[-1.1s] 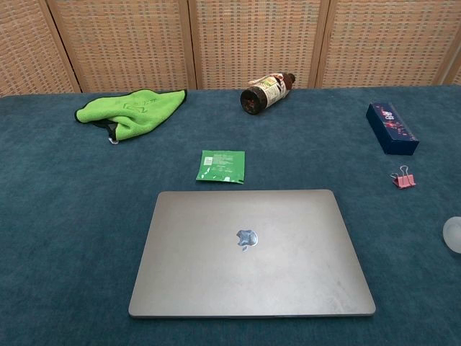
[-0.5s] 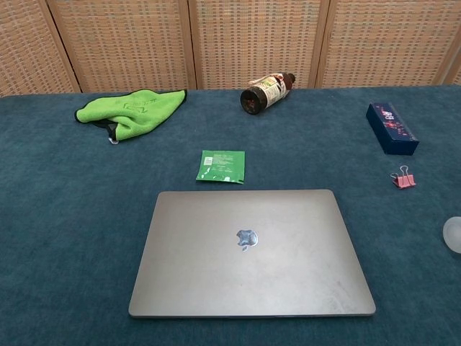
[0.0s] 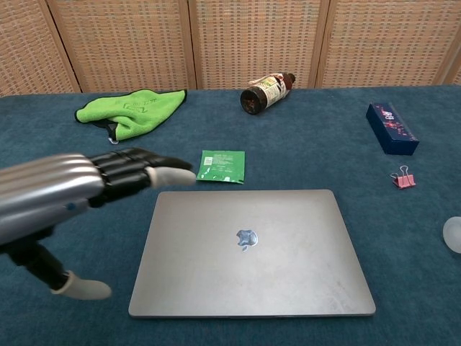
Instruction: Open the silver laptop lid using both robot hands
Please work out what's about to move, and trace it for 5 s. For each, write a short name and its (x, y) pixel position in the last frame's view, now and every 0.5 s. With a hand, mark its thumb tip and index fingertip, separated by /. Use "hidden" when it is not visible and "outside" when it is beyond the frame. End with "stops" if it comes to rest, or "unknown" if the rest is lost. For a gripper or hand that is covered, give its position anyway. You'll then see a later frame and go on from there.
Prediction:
silver laptop: (249, 252) (249, 252) (249, 252) (249, 252) (249, 252) (257, 240) (257, 226) (254, 213) (252, 209) (251, 208) (249, 207)
green sachet: (221, 167) (221, 167) (221, 167) (221, 167) (221, 167) (221, 167) (221, 161) (222, 154) (223, 152) hidden hidden
left robot hand: (109, 291)/(194, 178) (184, 313)/(278, 225) (230, 324)/(324, 248) (244, 330)/(336, 255) (251, 325)/(335, 242) (266, 296)/(331, 240) (267, 263)/(326, 205) (262, 233)/(317, 173) (258, 217)/(311, 157) (256, 205)/(308, 144) (252, 200)/(303, 141)
right robot hand: outside outside outside outside outside outside outside outside (450, 250)/(422, 237) (422, 244)/(359, 232) (405, 254)/(342, 240)

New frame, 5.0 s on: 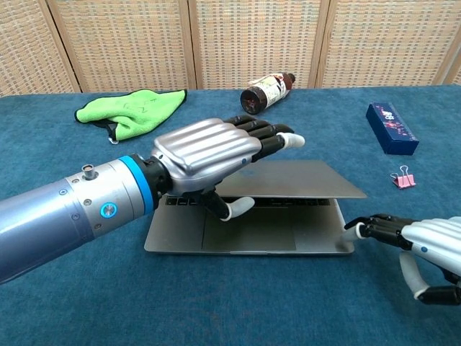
silver laptop: (249, 207) (248, 206) (247, 205) (247, 197) (247, 182) (246, 171) (246, 159) (246, 153) stops
left robot hand: (252, 200)/(303, 141) (251, 196)/(300, 136) (244, 183)/(290, 122) (229, 156)/(271, 95) (213, 125)/(250, 65) (205, 102)/(237, 44) (191, 79)/(215, 24) (178, 64)/(199, 10) (171, 63)/(189, 12) (162, 50)/(180, 8) (151, 30)/(169, 0)
right robot hand: (405, 254)/(342, 240) (393, 262)/(333, 249) (390, 266)/(332, 252) (390, 266)/(335, 256) (386, 264)/(339, 263) (384, 262)/(340, 267) (384, 262)/(340, 267) (385, 260)/(341, 266) (392, 257)/(351, 266) (403, 234)/(361, 246) (431, 170)/(400, 179)

